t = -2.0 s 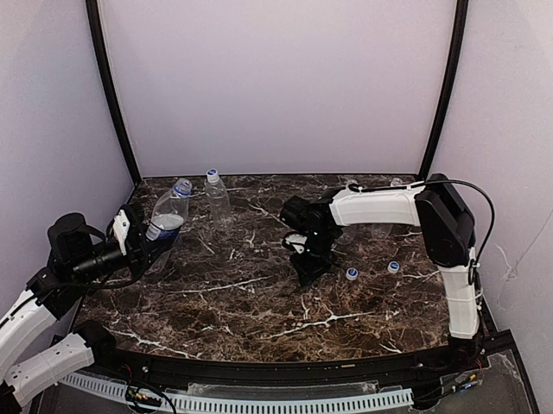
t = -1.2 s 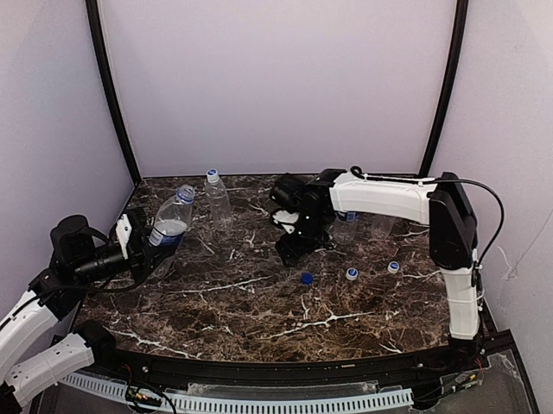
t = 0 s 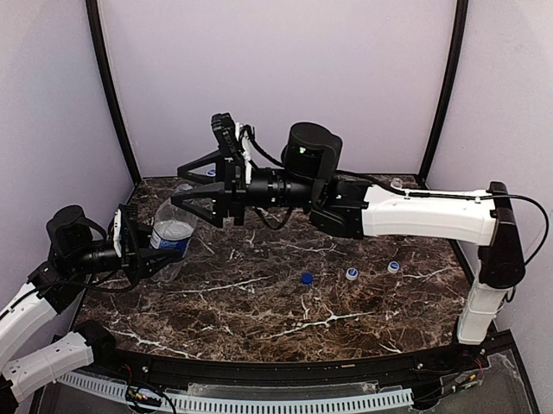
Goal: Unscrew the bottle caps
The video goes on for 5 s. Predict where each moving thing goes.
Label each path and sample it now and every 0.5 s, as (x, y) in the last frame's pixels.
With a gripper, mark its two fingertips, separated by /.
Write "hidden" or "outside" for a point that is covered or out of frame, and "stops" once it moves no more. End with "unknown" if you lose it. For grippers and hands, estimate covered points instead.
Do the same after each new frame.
clear bottle with dark blue label: (171, 233) (173, 234) (234, 201) (287, 204) (295, 211) (295, 212) (298, 212) (299, 211) (301, 209) stops
robot's left gripper: (178, 237)/(180, 252) (178, 233)/(181, 258) (168, 238)/(184, 265) (140, 235)/(164, 246) stops
robot's right gripper: (172, 200)/(178, 174) (173, 200)/(175, 192) (230, 159)/(237, 153) (277, 171)/(284, 167) (284, 181)/(291, 177) (282, 182)/(298, 174) (285, 182)/(293, 178) (288, 183)/(296, 178) (285, 185)/(300, 176) (281, 187)/(305, 173) (280, 188)/(308, 171)

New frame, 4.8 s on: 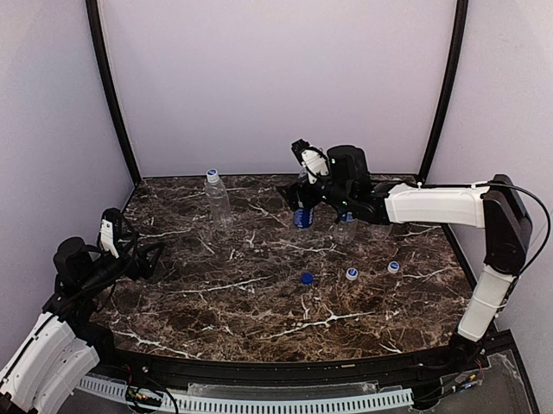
clear unlabelled bottle: (219, 202) (219, 202) (219, 202) (219, 202) (219, 202) (218, 202) (218, 204) (201, 193) (181, 185) (182, 197) (180, 195)
white cap with blue top: (213, 174) (213, 174) (213, 174) hidden hidden hidden hidden hidden (179, 138) (180, 151) (180, 149)
robot's left gripper: (139, 234)/(162, 244) (139, 234)/(162, 244) (139, 234)/(162, 244) (138, 233)/(162, 243) (139, 233)/(162, 243) (139, 233)/(162, 243) (139, 233)/(162, 243) (149, 234)/(169, 249) (168, 191)/(181, 218) (180, 192)/(189, 209) (181, 190)/(187, 204)
robot's right gripper: (280, 188)/(307, 172) (281, 185)/(308, 167) (256, 151)/(271, 125) (190, 174)/(209, 155) (202, 173)/(227, 161) (206, 177)/(221, 169) (208, 175)/(216, 171) (199, 156)/(206, 151) (173, 141)/(181, 134) (174, 155)/(181, 149) (170, 155)/(185, 143)

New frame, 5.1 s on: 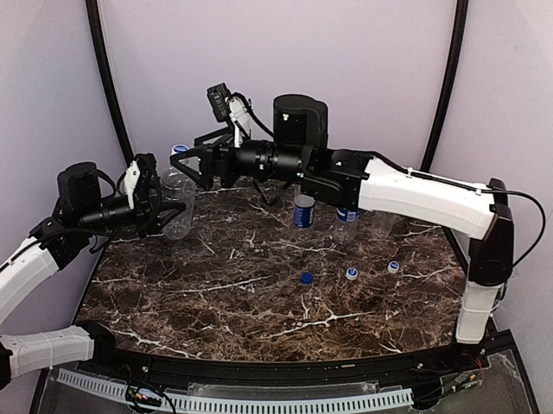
clear unlabelled bottle: (178, 195) (171, 191) (163, 186) (161, 190) (166, 212) (167, 244) (165, 265) (173, 264) (169, 226) (163, 203) (164, 205)
white cap with blue top: (180, 151) (186, 164) (192, 178) (198, 192) (203, 210) (207, 235) hidden (208, 244) (202, 206) (198, 184) (199, 188)
robot's left gripper: (176, 190)/(184, 205) (157, 176)/(165, 195) (156, 175)/(163, 193) (156, 175)/(163, 193) (158, 176)/(164, 193) (179, 251)/(178, 271) (180, 272)/(178, 289) (183, 259)/(182, 276) (167, 201)/(175, 215) (163, 189)/(171, 203) (164, 190)/(172, 203)
robot's right gripper: (173, 159)/(196, 143) (189, 174)/(216, 165) (190, 180)/(208, 177) (192, 188)/(207, 185) (195, 190)/(203, 189) (209, 255)/(206, 242) (213, 269)/(205, 257) (211, 264)/(196, 210) (201, 177)/(223, 161) (192, 182)/(213, 177) (195, 186)/(202, 184)

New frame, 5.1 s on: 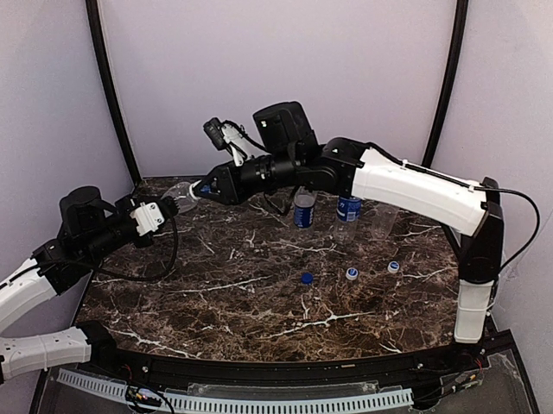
clear unlabelled bottle: (164, 206) (171, 263) (168, 276) (171, 269) (170, 248) (152, 215) (155, 220) (159, 221) (165, 225) (169, 228) (174, 227)
white cap with blue top: (200, 190) (208, 257) (207, 274) (213, 247) (228, 214) (249, 258) (245, 279) hidden (245, 285) stops
robot's left gripper: (167, 197)/(174, 211) (184, 270)/(182, 286) (183, 272)/(182, 287) (182, 274)/(181, 289) (171, 228)/(176, 240) (148, 214)/(156, 221) (152, 216)/(160, 223) (153, 216)/(161, 223) (165, 221)/(170, 230) (171, 224)/(173, 235) (171, 222)/(173, 236)
robot's right gripper: (196, 192)/(202, 189) (211, 280)/(204, 266) (213, 278)/(205, 266) (229, 266)/(221, 254) (230, 194)/(233, 183) (248, 271)/(253, 266) (243, 285)/(249, 280) (234, 291)/(251, 273) (205, 173)/(218, 146) (158, 200)/(166, 175) (159, 193)/(162, 184)

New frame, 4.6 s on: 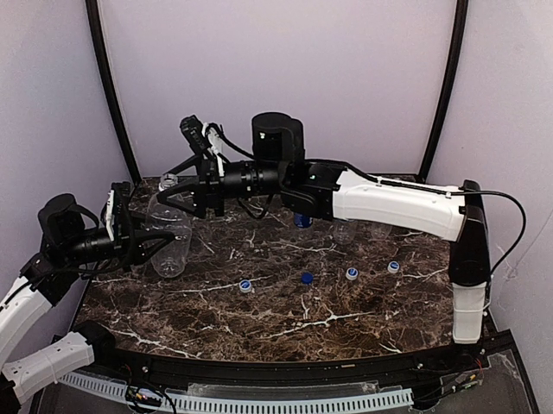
clear unlabelled bottle: (169, 229) (175, 226) (202, 213) (234, 208) (240, 214) stops
robot's left gripper: (171, 224)/(173, 235) (169, 215)/(175, 243) (140, 220)/(164, 236) (112, 231)/(141, 234) (110, 233)/(139, 234) (110, 232)/(139, 234) (111, 232)/(139, 234) (111, 232)/(140, 234) (112, 232)/(140, 234) (110, 231)/(138, 234) (113, 235)/(140, 238)
robot's right gripper: (159, 197)/(165, 180) (160, 193)/(162, 184) (205, 157)/(212, 150) (223, 192)/(230, 186) (231, 191)/(238, 186) (234, 190)/(242, 185) (232, 196)/(247, 185) (223, 183)/(247, 163) (323, 110)/(356, 105) (431, 179)/(462, 183) (432, 230)/(461, 236)

